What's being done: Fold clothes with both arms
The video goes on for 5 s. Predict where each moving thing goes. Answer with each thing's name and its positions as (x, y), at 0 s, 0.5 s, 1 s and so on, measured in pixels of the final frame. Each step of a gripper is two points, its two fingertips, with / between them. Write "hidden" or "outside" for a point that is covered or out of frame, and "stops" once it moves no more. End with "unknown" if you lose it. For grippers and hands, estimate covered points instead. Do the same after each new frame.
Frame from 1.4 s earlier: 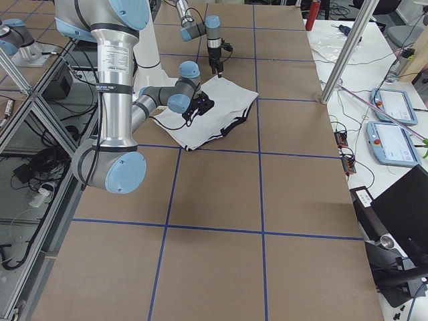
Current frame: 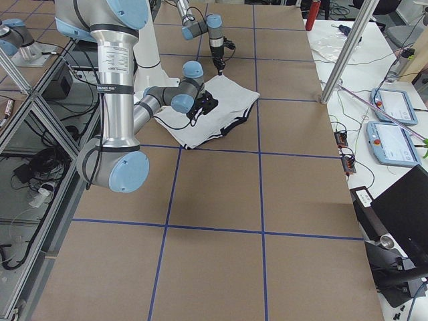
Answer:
light grey shirt with black trim: (207, 111) (221, 106) (235, 101) (245, 98) stops
robot's left gripper: (220, 76)/(220, 76) (244, 72)/(244, 72) (276, 72)/(276, 72) (287, 75)/(287, 75) (281, 67)/(284, 68) (274, 62)/(277, 63) (272, 60)/(275, 60) (271, 59)/(274, 60) (270, 57)/(273, 58) (269, 57)/(272, 57) (258, 53)/(261, 53)
robot's right gripper: (207, 110)/(195, 120) (210, 107)/(197, 117) (214, 106)/(201, 116) (218, 105)/(206, 116) (220, 99)/(208, 109) (213, 93)/(202, 102) (208, 98)/(196, 106) (208, 100)/(197, 108) (208, 102)/(198, 108) (204, 105)/(203, 106) (204, 102)/(203, 102)

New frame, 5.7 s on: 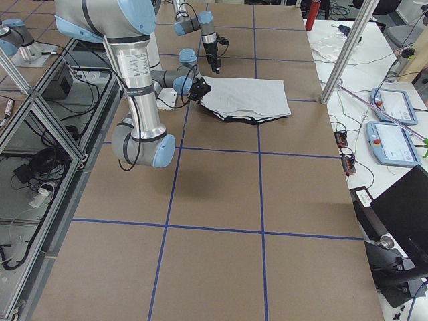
light grey shirt with black trim: (245, 99) (244, 99) (244, 99) (240, 98) (232, 97) (231, 97) (235, 98) (240, 98) (242, 98) stops
robot's left gripper: (215, 72)/(218, 74) (204, 76)/(207, 79) (203, 78)/(204, 79) (200, 76)/(200, 76) (191, 68)/(191, 68) (196, 60)/(196, 60) (220, 60)/(220, 60) (236, 64)/(236, 64) (247, 72)/(247, 72) (263, 68)/(264, 69) (273, 57)/(276, 59)
robot's right gripper: (201, 102)/(200, 103) (201, 102)/(200, 102) (201, 101)/(200, 101) (199, 102)/(198, 103) (188, 96)/(187, 97) (194, 90)/(193, 91) (216, 91)/(215, 92) (234, 94)/(233, 95) (243, 99)/(242, 100) (260, 104)/(256, 107) (281, 111)/(272, 121)

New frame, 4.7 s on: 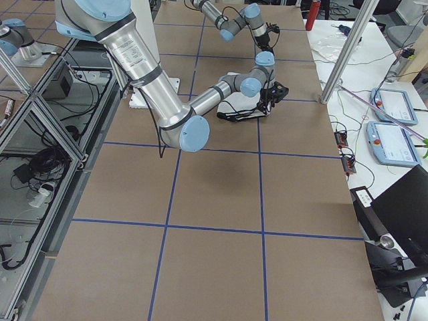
robot's left gripper: (270, 61)/(273, 63) (273, 53)/(276, 56) (276, 32)/(275, 35) (275, 8)/(273, 12) outside/(267, 2) outside stops
robot's right gripper: (272, 107)/(265, 114) (284, 115)/(275, 126) (291, 135)/(286, 149) (285, 159)/(284, 177) (265, 178)/(266, 199) (254, 181)/(255, 202) (255, 181)/(255, 202) (255, 176)/(256, 197) stops

